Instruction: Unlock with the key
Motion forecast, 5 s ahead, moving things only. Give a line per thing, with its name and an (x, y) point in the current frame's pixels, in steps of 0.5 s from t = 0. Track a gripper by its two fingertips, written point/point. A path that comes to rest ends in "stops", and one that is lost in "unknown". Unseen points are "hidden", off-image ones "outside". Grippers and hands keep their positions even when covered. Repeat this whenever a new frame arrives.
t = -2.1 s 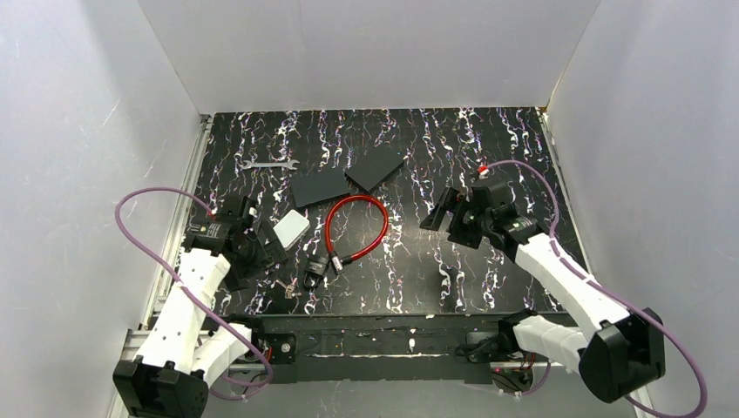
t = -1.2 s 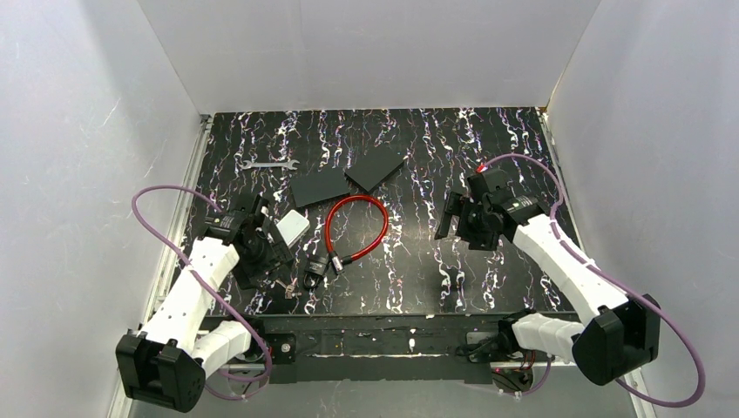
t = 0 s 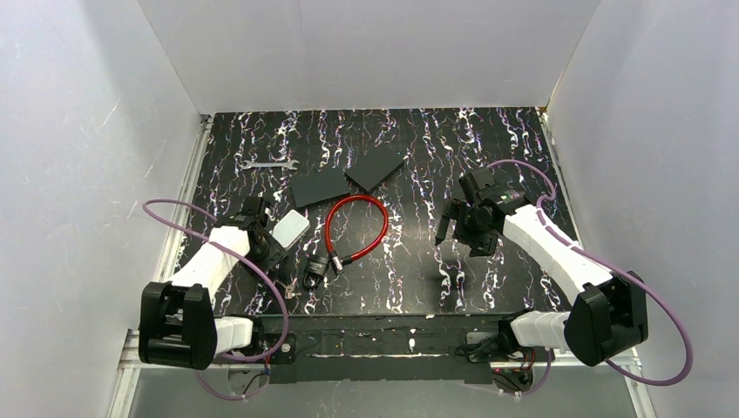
small key with black head: (278, 284) (278, 284) (278, 284) (279, 277) (280, 268) (296, 248) (334, 234) (369, 242) (378, 248) (376, 237) (378, 218)
robot's left gripper: (270, 278)/(282, 269) (267, 278)/(281, 268) (271, 281)/(280, 275) (273, 280)/(279, 276) (273, 268)/(279, 265) (289, 249)/(294, 246) (325, 233)/(330, 231) (360, 241)/(365, 242) (371, 246)/(376, 248) (365, 236)/(370, 236) (369, 218)/(375, 215)
robot's right gripper: (438, 242)/(470, 253) (439, 243)/(472, 255) (438, 244)/(471, 255) (439, 244)/(472, 255) (438, 243)/(471, 254) (416, 227)/(445, 235) (390, 205)/(414, 214) (378, 229)/(402, 239) (371, 230)/(392, 242) (381, 213)/(403, 224) (375, 222)/(398, 221)

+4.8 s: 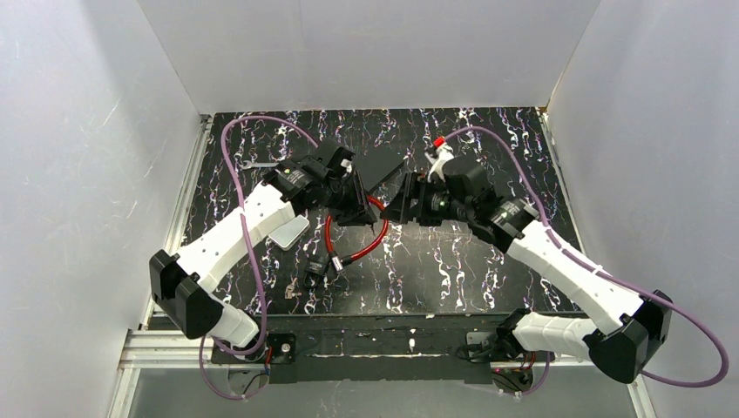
small key with black head: (379, 221) (378, 214) (378, 213) (379, 212) (378, 205) (373, 203) (358, 215) (354, 218) stops
robot's left gripper: (368, 222)/(374, 220) (368, 217)/(374, 214) (369, 213)/(375, 210) (369, 211)/(375, 208) (352, 217)/(380, 202) (343, 192)/(363, 189) (342, 198)/(345, 206) (344, 208)/(345, 213) (346, 216)/(346, 219) (351, 214)/(352, 215) (351, 212)/(351, 212)
robot's right gripper: (381, 214)/(403, 216) (372, 217)/(391, 214) (373, 220)/(388, 218) (376, 219)/(376, 219) (402, 214)/(402, 214) (378, 215)/(378, 215) (365, 227)/(365, 227) (363, 227)/(363, 227) (362, 224)/(362, 224) (360, 223)/(360, 223) (358, 219)/(358, 218)

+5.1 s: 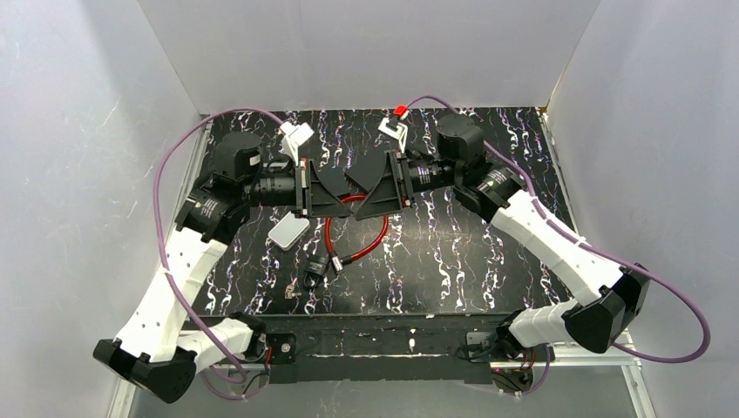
small key with black head: (350, 214) (276, 229) (255, 260) (245, 281) (246, 291) (247, 289) stops
black padlock: (314, 271) (314, 271) (314, 271) (314, 271) hidden (327, 270) (327, 270) (326, 270) (319, 261) (314, 253) (313, 251)
red cable lock: (357, 230) (357, 230) (357, 230) (357, 230) (362, 231) (373, 233) (375, 231) stops
robot's left gripper: (348, 210)/(348, 210) (272, 224)/(272, 224) (243, 255)/(243, 255) (238, 266)/(238, 266) (244, 274)/(244, 274) (244, 274)/(244, 274) stops
robot's right gripper: (355, 214)/(359, 212) (349, 227)/(378, 223) (316, 271)/(337, 261) (298, 288)/(317, 279) (296, 290)/(315, 280) (346, 250)/(368, 240) (337, 241)/(360, 237) (332, 295)/(350, 286) (323, 275)/(340, 266) (326, 240)/(349, 234) (309, 253)/(342, 256)

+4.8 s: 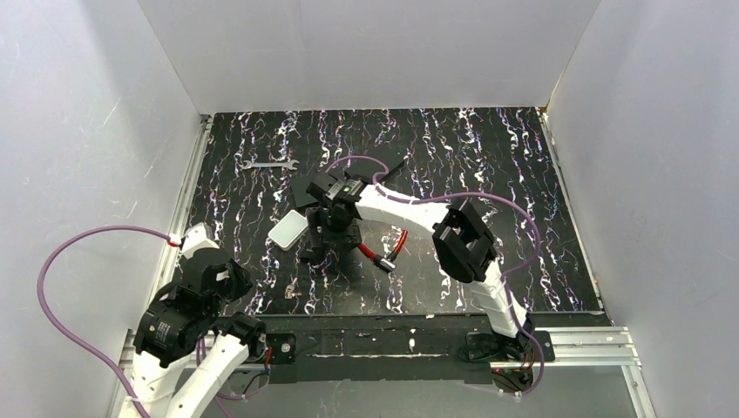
small key with black head: (252, 285) (252, 285) (252, 285) (251, 286) (251, 286) (249, 286) (253, 264) (272, 228) (292, 203) (305, 180) (314, 163)
black padlock: (313, 251) (313, 251) (313, 251) (313, 251) (313, 251) (323, 238) (335, 201) (351, 177) (362, 165) (362, 146) (364, 139)
robot's left gripper: (249, 271)/(249, 271) (249, 271)/(249, 271) (249, 271)/(249, 271) (248, 271)/(248, 271) (248, 271)/(248, 271) (248, 272)/(248, 271) (240, 257)/(240, 257) (265, 222)/(265, 222) (291, 196)/(291, 196) (299, 168)/(299, 168) (307, 160)/(307, 160)
robot's right gripper: (316, 253)/(344, 252) (313, 252)/(344, 258) (300, 242)/(331, 251) (299, 247)/(326, 254) (306, 252)/(324, 255) (312, 249)/(331, 252) (329, 185)/(346, 196) (357, 172)/(369, 190) (365, 155)/(372, 178) (361, 128)/(360, 154) (363, 128)/(366, 154)

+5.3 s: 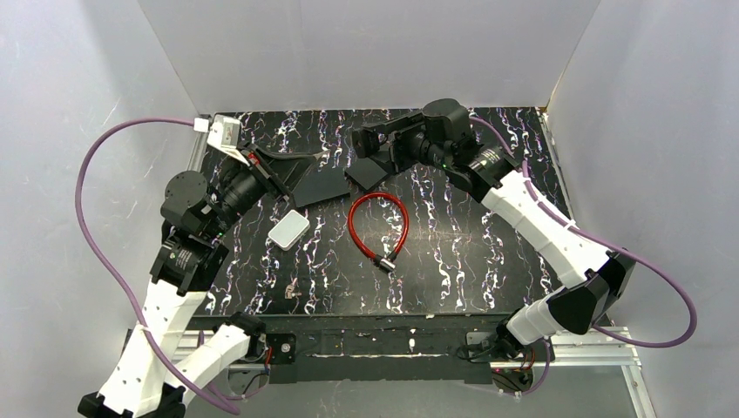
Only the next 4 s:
small key with black head: (318, 156) (327, 149) (331, 147) stops
robot's left gripper: (310, 155)/(310, 155) (318, 149)/(318, 149) (324, 147)/(324, 147) stops
robot's right gripper: (366, 127)/(369, 152) (358, 123)/(360, 149) (355, 126)/(356, 152) stops

